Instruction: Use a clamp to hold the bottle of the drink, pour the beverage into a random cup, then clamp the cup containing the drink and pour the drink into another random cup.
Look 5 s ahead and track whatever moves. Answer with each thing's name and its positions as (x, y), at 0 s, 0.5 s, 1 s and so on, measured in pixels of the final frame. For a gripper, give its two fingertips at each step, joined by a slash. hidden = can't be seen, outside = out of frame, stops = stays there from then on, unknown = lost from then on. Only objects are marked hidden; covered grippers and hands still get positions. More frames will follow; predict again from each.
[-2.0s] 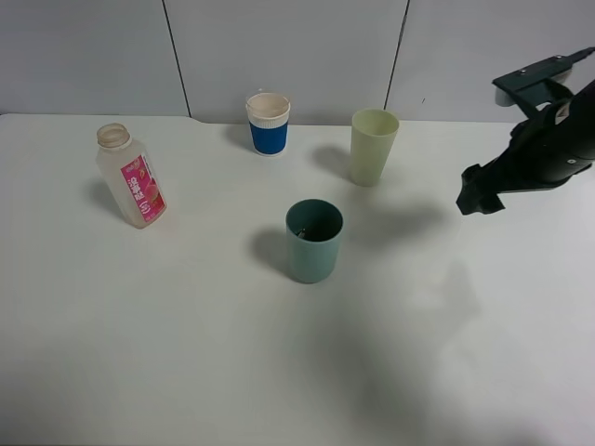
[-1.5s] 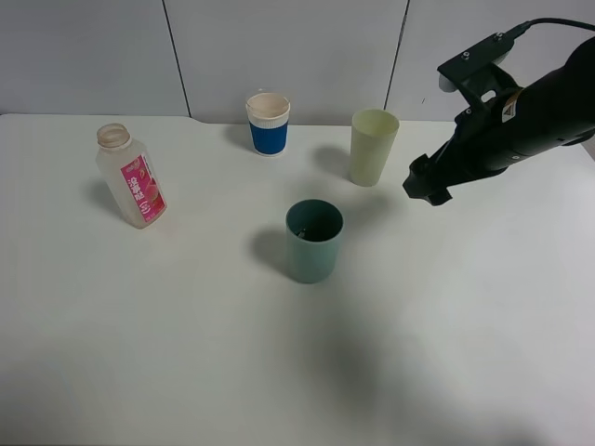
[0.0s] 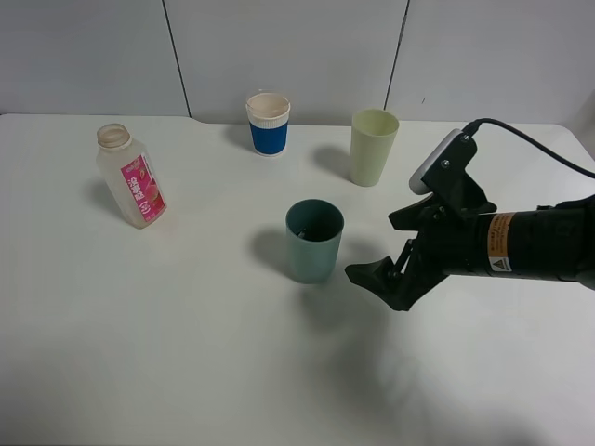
teal cup: (314, 241) (314, 241) (314, 241) (313, 241) (313, 241) (311, 240) (307, 240) (316, 229) (345, 177) (420, 120) (508, 86)
black gripper: (347, 270)/(390, 217) (329, 281)/(369, 228) (311, 291)/(348, 238) (298, 288)/(334, 236) (284, 285)/(321, 233) (276, 279)/(311, 232) (276, 270)/(307, 231) (288, 253)/(316, 219) (311, 199)/(343, 166) (376, 139)/(411, 112) (457, 102)/(491, 82)

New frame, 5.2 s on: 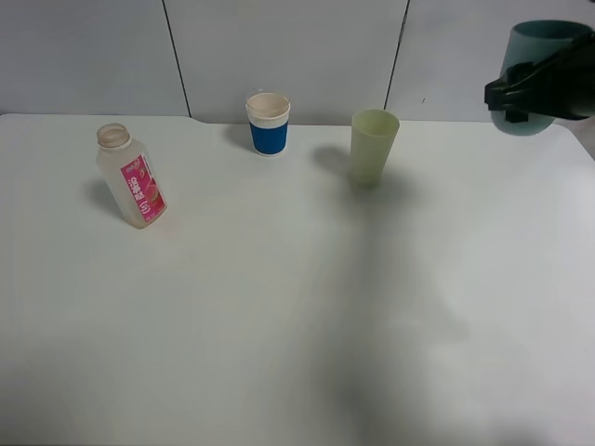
teal cup: (538, 77) (520, 76) (443, 82) (435, 76) (420, 74) (418, 71) (421, 69) (423, 66) (424, 64) stops
black gripper: (485, 91)/(520, 74) (469, 92)/(501, 77) (399, 96)/(429, 81) (392, 101)/(421, 84) (379, 109)/(408, 90) (383, 114)/(410, 91) (392, 121)/(417, 94) (401, 126)/(423, 95) (410, 130)/(430, 96) (418, 132)/(435, 97) (425, 132)/(440, 97)

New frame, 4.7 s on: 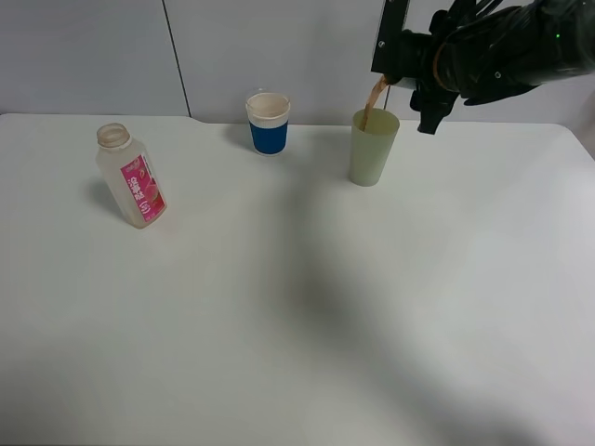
teal cup: (427, 62) (428, 62) (429, 61) (430, 59) (431, 58) (426, 49) (424, 57) (426, 56) (428, 54) (394, 41) (293, 16)
black gripper: (422, 132)/(438, 97) (427, 132)/(442, 97) (431, 132)/(445, 96) (435, 131)/(448, 95) (439, 129)/(451, 93) (440, 119)/(450, 83) (452, 121)/(457, 86) (467, 115)/(468, 81) (440, 109)/(451, 78) (357, 72)/(386, 52) (255, 21)/(288, 13)

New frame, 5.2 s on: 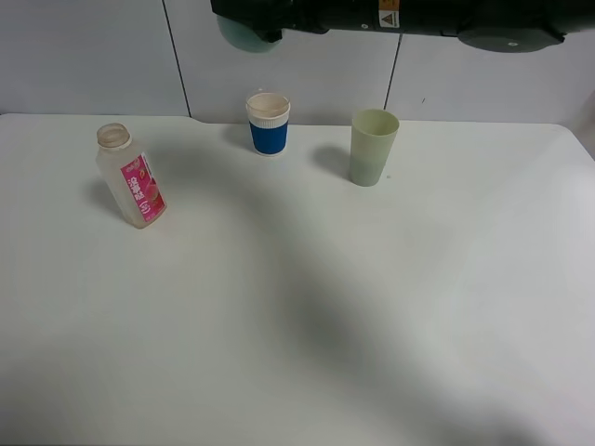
teal cup: (248, 6) (262, 65) (273, 146) (270, 193) (269, 214) (267, 218) stops
black gripper: (211, 6)/(245, 0) (220, 88)/(264, 65) (236, 165)/(276, 138) (237, 209)/(275, 183) (238, 229)/(276, 204) (237, 234)/(276, 208) (229, 229)/(276, 194) (234, 175)/(295, 130) (244, 125)/(314, 73) outside outside

